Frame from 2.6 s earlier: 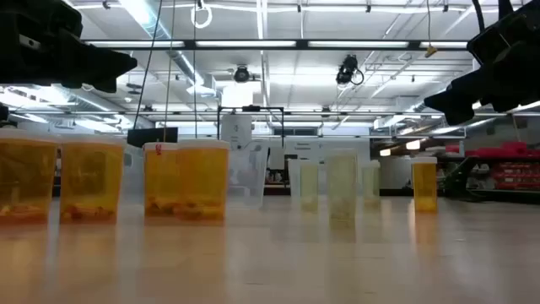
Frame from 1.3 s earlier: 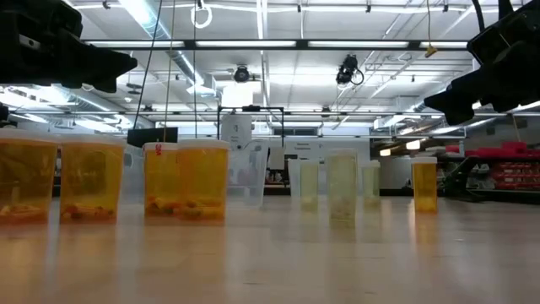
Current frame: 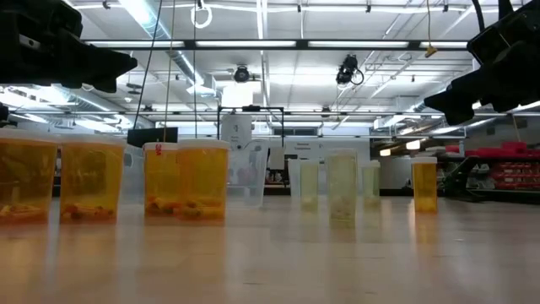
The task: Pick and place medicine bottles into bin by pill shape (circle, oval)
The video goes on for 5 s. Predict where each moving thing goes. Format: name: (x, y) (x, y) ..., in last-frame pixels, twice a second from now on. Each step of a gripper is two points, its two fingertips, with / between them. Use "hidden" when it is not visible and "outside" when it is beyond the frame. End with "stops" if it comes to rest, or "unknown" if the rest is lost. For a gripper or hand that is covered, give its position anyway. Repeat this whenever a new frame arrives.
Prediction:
robot's left gripper: (135, 64)/(129, 60) (131, 63)/(125, 55) (141, 103)/(136, 96) (127, 88)/(118, 78) (79, 70)/(68, 56) (39, 68)/(25, 55) outside outside (10, 173)/outside (31, 172)/outside (27, 171)/outside

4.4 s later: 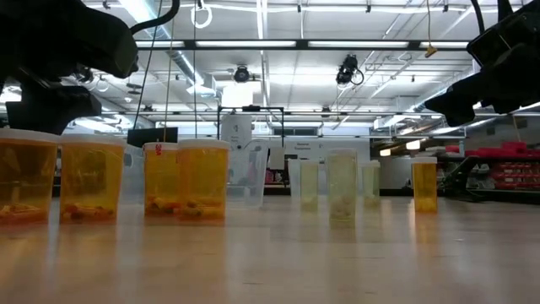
amber pill bottle with white cap: (22, 177) (21, 175) (39, 106) (91, 97) (146, 99) (195, 102) (224, 112) (232, 132) (240, 153) (247, 176) (246, 175)
robot's left gripper: (31, 172)/outside (27, 171)/outside (43, 108)/(6, 88) (97, 88)/(74, 70) (145, 102)/(130, 89) (195, 107)/(186, 99) (227, 111)/(223, 105) (234, 135)/(232, 132) (232, 144)/(237, 138) (237, 177)/(241, 173) (238, 169)/(240, 169)

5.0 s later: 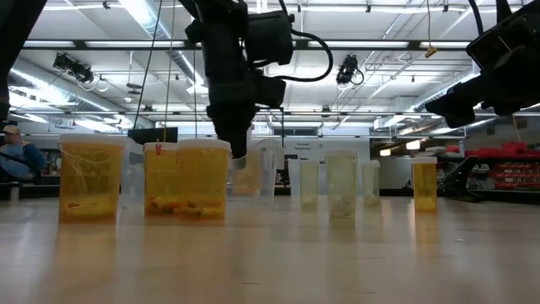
amber pill bottle with white cap: (202, 179) (202, 179) (202, 179) (202, 179) (202, 179) (202, 179) (202, 179) (202, 179) (202, 179) (208, 160) (217, 129)
robot's left gripper: (239, 169)/(240, 168) (240, 168)/(241, 169) (232, 150)/(231, 148) (230, 115)/(223, 107) (233, 105)/(221, 90) (252, 96)/(238, 73) (243, 136)/(214, 119) (243, 136)/(199, 121) (236, 154)/(182, 148) (225, 182)/(171, 184) (221, 179)/(190, 180)

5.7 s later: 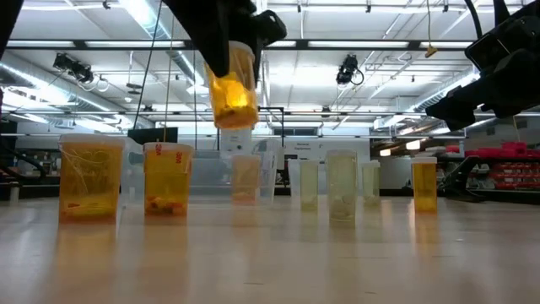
amber pill bottle with white cap: (231, 85) (199, 101) (180, 104) (174, 141) hidden hidden hidden hidden hidden hidden hidden
robot's left gripper: (248, 90)/(225, 78) (212, 104)/(193, 97) (192, 104)/(177, 101) (179, 144)/(168, 145) (173, 164)/(166, 167) (174, 164)/(168, 168) (195, 127)/(190, 126) (187, 113)/(168, 101) (172, 116)/(142, 94) (112, 129)/(73, 108) (118, 138)/(65, 120)

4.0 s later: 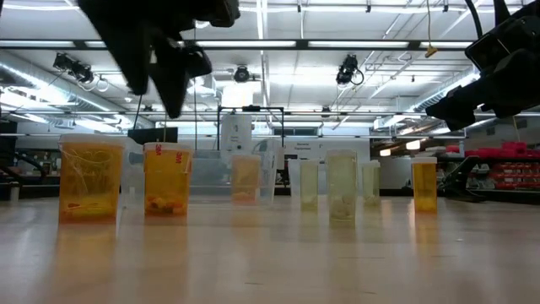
scratched amber pill bottle: (90, 178) (90, 178) (90, 178) (90, 178) (90, 178) (89, 178) (80, 156) (103, 135) (151, 124) (179, 129) (183, 152)
robot's left gripper: (172, 116)/(142, 94) (112, 129)/(73, 108) (118, 138)/(65, 120) (114, 157)/(54, 152) (117, 172)/(60, 178) (113, 174)/(68, 180) (90, 165)/(46, 163) (112, 121)/(79, 117) (164, 102)/(144, 100) (174, 131)/(159, 134) (181, 149)/(166, 153)

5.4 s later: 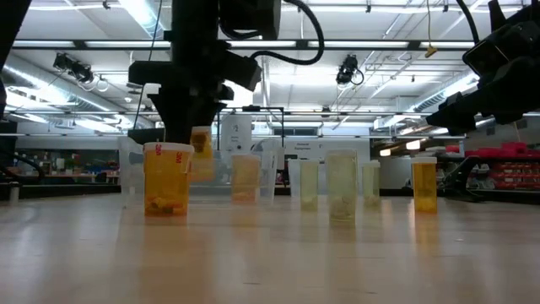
scratched amber pill bottle: (199, 154) (213, 155) (226, 156) (238, 155) (250, 153) (256, 153) (249, 158) (229, 165) (212, 153) (203, 149) (202, 152)
robot's left gripper: (198, 151)/(183, 155) (207, 156)/(190, 158) (225, 157)/(210, 158) (238, 158)/(225, 160) (246, 156)/(232, 159) (255, 154)/(242, 157) (250, 156)/(237, 158) (216, 178)/(200, 182) (207, 161)/(190, 162) (194, 160)/(177, 161) (200, 163)/(184, 164)

